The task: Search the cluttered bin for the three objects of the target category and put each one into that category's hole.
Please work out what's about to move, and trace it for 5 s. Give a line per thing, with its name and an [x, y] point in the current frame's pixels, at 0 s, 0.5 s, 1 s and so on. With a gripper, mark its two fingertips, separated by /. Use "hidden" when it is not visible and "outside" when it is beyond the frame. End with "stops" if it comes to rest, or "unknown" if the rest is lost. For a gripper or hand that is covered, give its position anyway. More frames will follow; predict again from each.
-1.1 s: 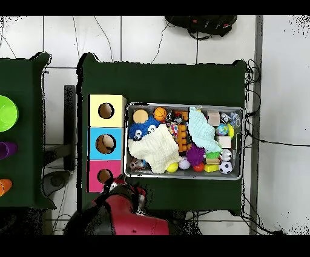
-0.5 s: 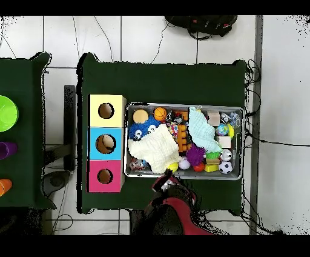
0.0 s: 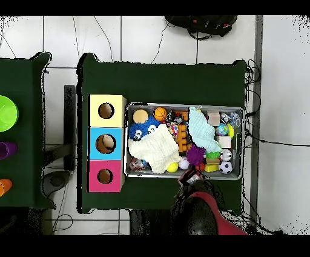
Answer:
gripper: [199, 169]/[207, 177] [194, 166]/[201, 174] [189, 161]/[196, 168] [182, 155]/[189, 161] [172, 155]/[180, 160] [164, 153]/[172, 158] [165, 151]/[173, 156] [171, 151]/[176, 155] [173, 151]/[173, 151] [172, 148]/[172, 148] [172, 138]/[180, 145]

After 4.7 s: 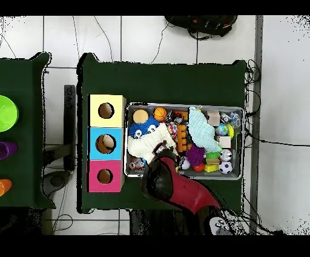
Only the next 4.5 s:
cream cloth: [155, 146] [155, 146] [155, 146] [155, 146] [155, 147] [156, 147] [156, 148] [158, 148] [165, 147] [171, 145]
gripper: [171, 145]/[172, 146] [173, 138]/[181, 145] [176, 137]/[183, 143] [162, 137]/[170, 143] [151, 140]/[158, 146] [155, 139]/[163, 144] [159, 142]/[159, 142] [161, 143]/[161, 143] [165, 148]/[165, 148] [189, 144]/[189, 144]

